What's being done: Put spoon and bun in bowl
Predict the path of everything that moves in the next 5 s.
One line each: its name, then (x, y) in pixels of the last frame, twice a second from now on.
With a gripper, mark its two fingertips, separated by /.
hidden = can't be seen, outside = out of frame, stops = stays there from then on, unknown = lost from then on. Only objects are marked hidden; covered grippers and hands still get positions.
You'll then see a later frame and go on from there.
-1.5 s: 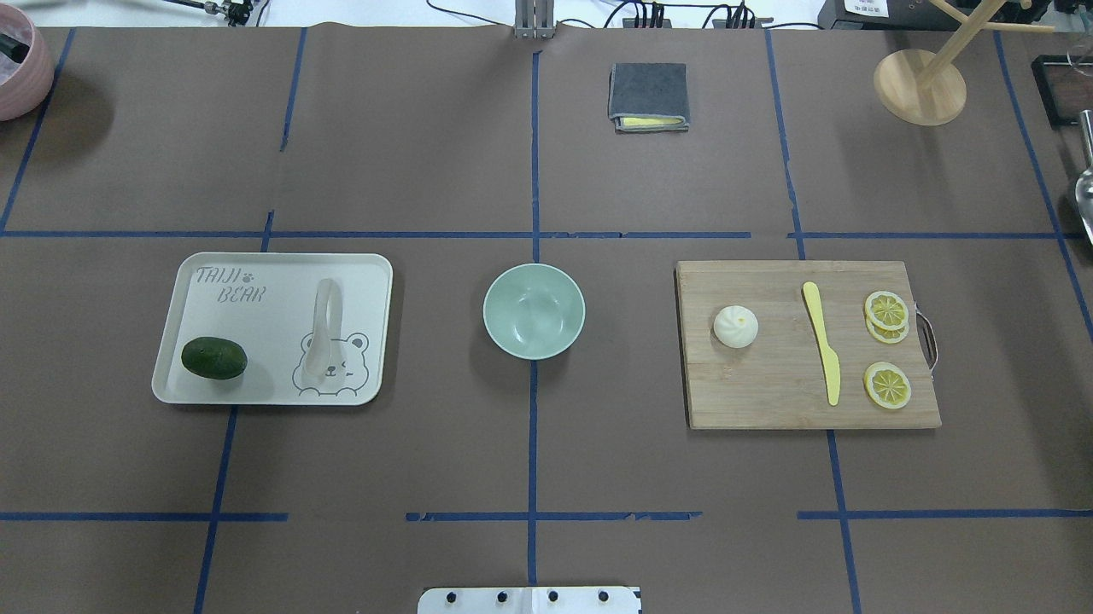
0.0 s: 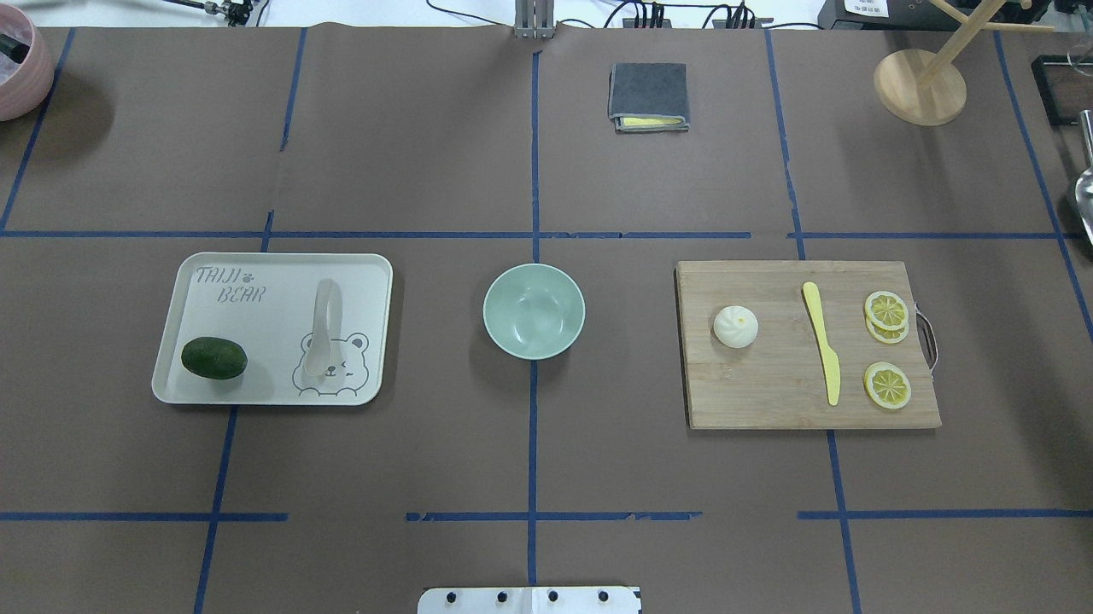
white ceramic spoon: (323, 333) (323, 333) (323, 333) (323, 333) (323, 333) (323, 333) (322, 331) (339, 320) (395, 297) (457, 277) (512, 307)
robot's left gripper: outside outside/(16, 159) (151, 247)/(207, 252) (260, 285)/(306, 285) (305, 306)/(346, 307) (309, 312)/(346, 313) (314, 312)/(341, 313) (325, 308)/(335, 309) (386, 282)/(398, 281) (448, 262)/(458, 255) (500, 297)/(509, 291)

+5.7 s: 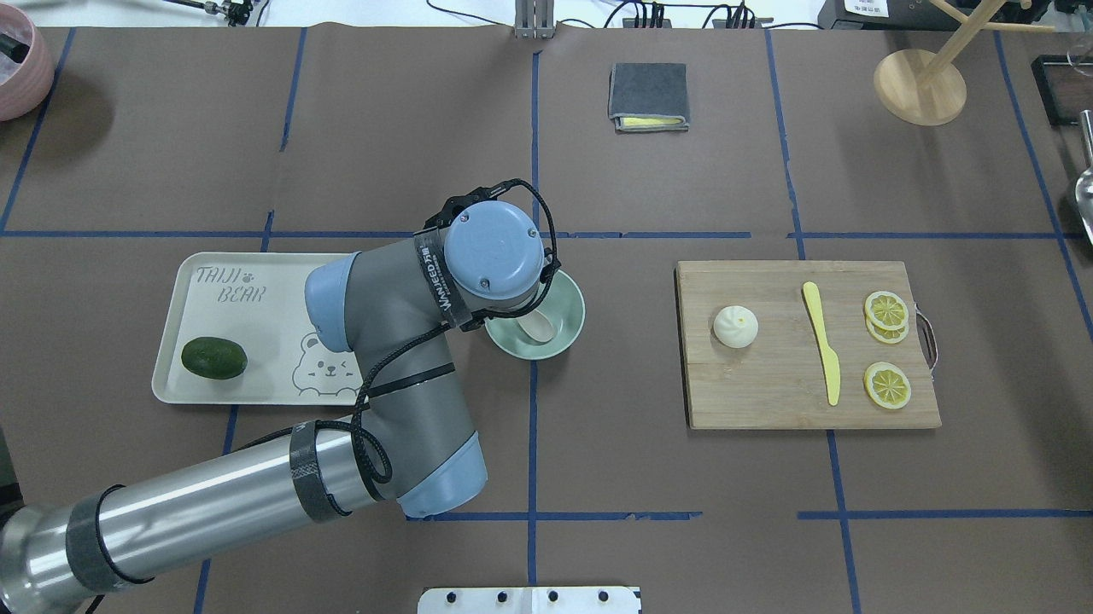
white steamed bun: (736, 326) (736, 326) (736, 326) (736, 326) (736, 326) (736, 326) (736, 326) (736, 326) (736, 326) (738, 325) (721, 306)
robot's left gripper: (499, 308)/(524, 291) (450, 305)/(515, 286) (325, 230)/(400, 246) (105, 135)/(180, 166) outside outside outside outside stops
robot's right gripper: outside outside outside (1043, 205)/outside (901, 206)/(961, 194) (778, 241)/(844, 234) (712, 310)/(778, 302) (705, 338)/(766, 329) (714, 335)/(770, 326) (718, 332)/(769, 325) (724, 316)/(732, 315)

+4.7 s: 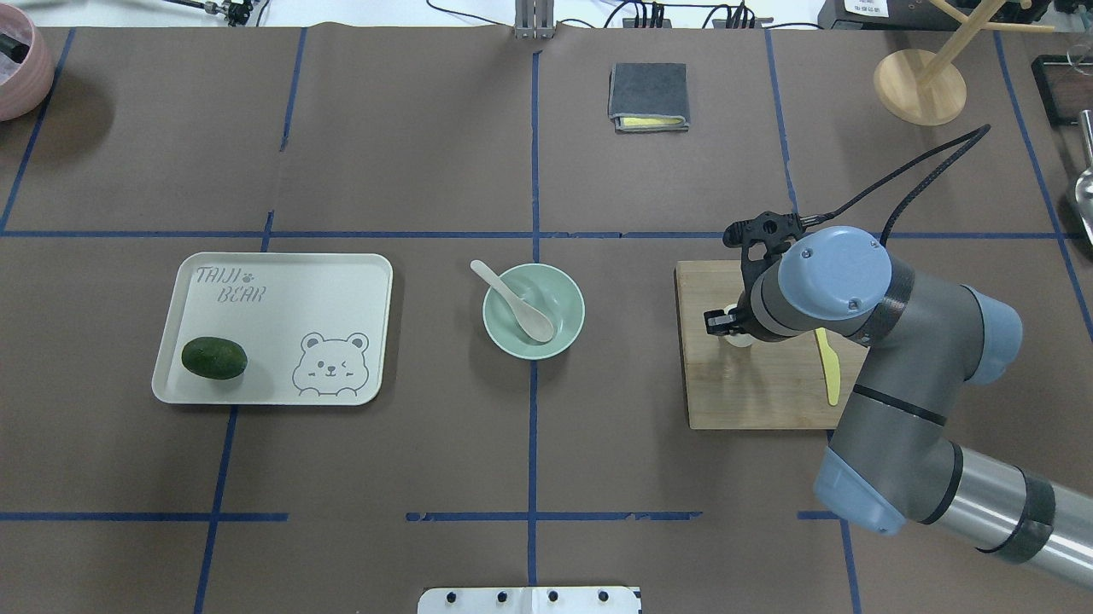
white steamed bun: (740, 324) (707, 293) (663, 295) (604, 309) (553, 321) stops
robot's right gripper: (726, 329)/(756, 325) (703, 300)/(710, 299) (613, 273)/(620, 273) (536, 284)/(542, 284) (514, 290)/(563, 293) (537, 243)/(605, 243) (722, 158)/(789, 145) (961, 145)/(1025, 126) outside outside outside

